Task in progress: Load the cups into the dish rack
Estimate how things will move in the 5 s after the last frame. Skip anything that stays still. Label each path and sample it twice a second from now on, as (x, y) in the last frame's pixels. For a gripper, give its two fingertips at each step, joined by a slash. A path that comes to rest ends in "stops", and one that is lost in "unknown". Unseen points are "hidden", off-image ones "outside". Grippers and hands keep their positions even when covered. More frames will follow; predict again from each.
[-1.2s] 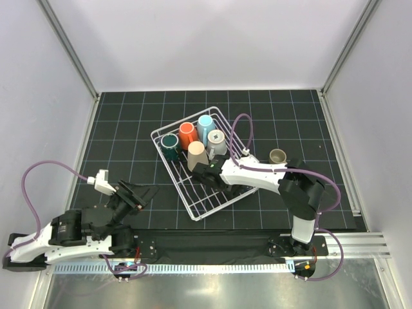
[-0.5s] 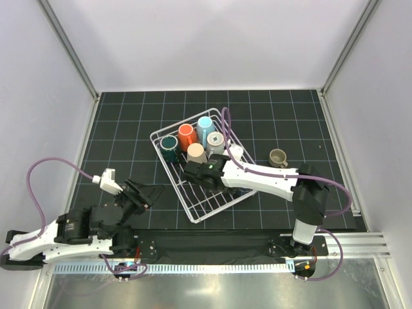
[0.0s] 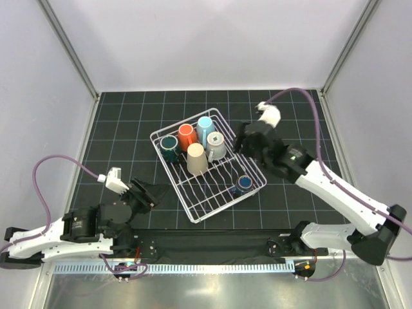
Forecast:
small olive-beige mug: hidden (278, 158) (278, 158) (278, 158) (269, 158) (254, 160) (244, 168) (245, 172) (246, 173) (245, 175) (225, 173)
left gripper: (164, 185)/(169, 187) (173, 185)/(178, 187) (184, 185)/(190, 187) (189, 186)/(194, 189) (194, 183)/(202, 191) (202, 179)/(216, 194) (215, 176)/(232, 199) (230, 176)/(246, 194) (237, 180)/(250, 190) (239, 184)/(247, 189) (221, 184)/(227, 188)
right gripper: (240, 134)/(236, 151) (271, 139)/(285, 143) (266, 147)/(280, 149) (268, 153)/(276, 155) (263, 154)/(270, 156) (254, 154)/(261, 159) (248, 162)/(256, 168) (249, 165)/(257, 170) (251, 166)/(260, 171) (252, 166)/(260, 171) (254, 160)/(258, 164)

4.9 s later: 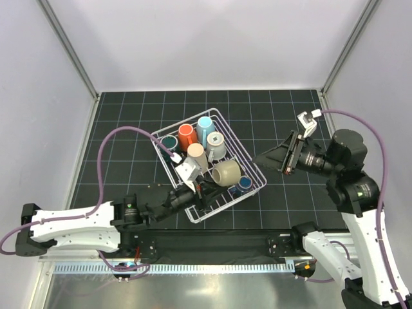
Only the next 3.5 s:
small olive-beige mug: (226, 173) (218, 175) (221, 193) (223, 197) stops
left gripper: (222, 184)/(229, 188) (210, 182)/(213, 187) (212, 199)/(214, 202) (212, 202)/(215, 205) (212, 203)/(215, 207) (209, 202)/(214, 208) (201, 182)/(208, 192) (197, 185)/(205, 191)
right gripper: (252, 159)/(256, 164) (270, 164)/(274, 167) (270, 166)/(274, 169) (270, 168)/(274, 171) (269, 169)/(273, 172) (269, 169)/(273, 173) (261, 175)/(266, 180) (258, 178)/(264, 183)

